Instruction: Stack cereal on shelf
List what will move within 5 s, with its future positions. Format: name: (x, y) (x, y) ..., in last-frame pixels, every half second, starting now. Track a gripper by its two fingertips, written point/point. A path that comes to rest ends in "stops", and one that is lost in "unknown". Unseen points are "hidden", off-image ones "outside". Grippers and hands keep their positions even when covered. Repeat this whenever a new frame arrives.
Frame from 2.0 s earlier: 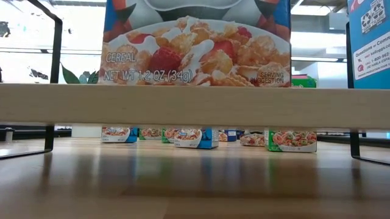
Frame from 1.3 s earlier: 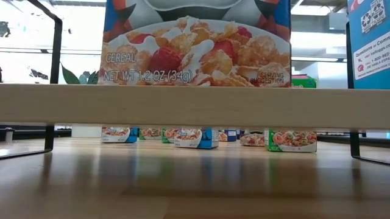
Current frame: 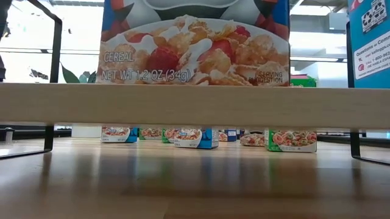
blue Rice Krispies box: (196, 123) (196, 123) (196, 123) (197, 123) (199, 119) hidden hidden hidden (314, 7) (316, 22) (321, 32)
black robot gripper: (171, 91)/(219, 91) (172, 106)/(221, 106) (177, 109)/(216, 109) (188, 109)/(206, 109) (190, 106)/(208, 106) (204, 58)/(222, 58) outside outside outside outside outside

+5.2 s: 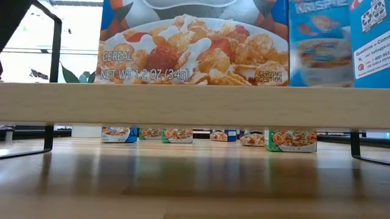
blue Rice Krispies box: (323, 37) (323, 40) (324, 39) (324, 39) (325, 40) (326, 42) stops
black robot gripper: outside (332, 7)/(314, 19) (333, 5)/(315, 18) (332, 5)/(316, 18) (331, 4)/(317, 17) outside outside outside outside (173, 27)/(190, 33) (123, 63)/(134, 69)

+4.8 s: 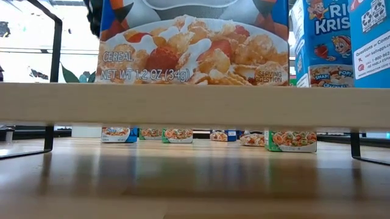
blue Rice Krispies box: (120, 121) (120, 121) (120, 121) (120, 121) (120, 121) (120, 121) (120, 120) hidden hidden hidden (291, 32)
black robot gripper: (125, 52)/(137, 58) (120, 80)/(130, 85) (117, 96)/(127, 101) (116, 104)/(125, 108) (116, 108)/(124, 110) (117, 109)/(123, 111) (118, 108)/(123, 110) (135, 68)/(140, 72) (179, 32)/(180, 38) (238, 3)/(232, 12) (294, 0)/(283, 12)

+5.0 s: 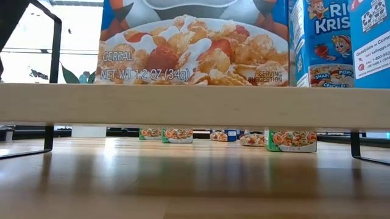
blue Rice Krispies box: (291, 32) (296, 38) (297, 43) (301, 46) (307, 47) (312, 48) (316, 49) stops
black robot gripper: (294, 0)/(283, 12) (299, 2)/(287, 16) (300, 7)/(289, 20) (304, 10)/(293, 23) (310, 11)/(298, 25) (316, 12)/(302, 25) (321, 12)/(305, 25) (323, 9)/(303, 24) (324, 7)/(302, 23) outside outside

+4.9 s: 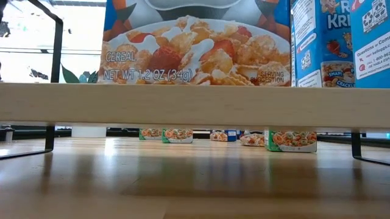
black robot gripper: outside outside (225, 30)/(259, 30) (234, 67)/(270, 67) (236, 90)/(273, 90) (238, 106)/(274, 106) (242, 111)/(271, 111) (247, 111)/(266, 111) (248, 110)/(264, 110) (234, 77)/(251, 77) (208, 33)/(227, 33)

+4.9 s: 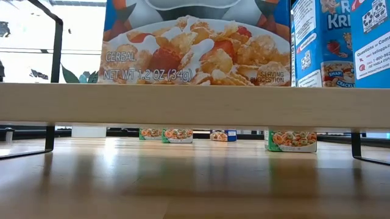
black robot gripper: (213, 37)/(232, 37) (189, 19)/(208, 19) (174, 12)/(193, 12) (169, 14)/(187, 14) (166, 17)/(184, 17) (165, 18)/(183, 18) (163, 18)/(185, 18) (156, 15)/(184, 15) (143, 12)/(174, 12) outside outside

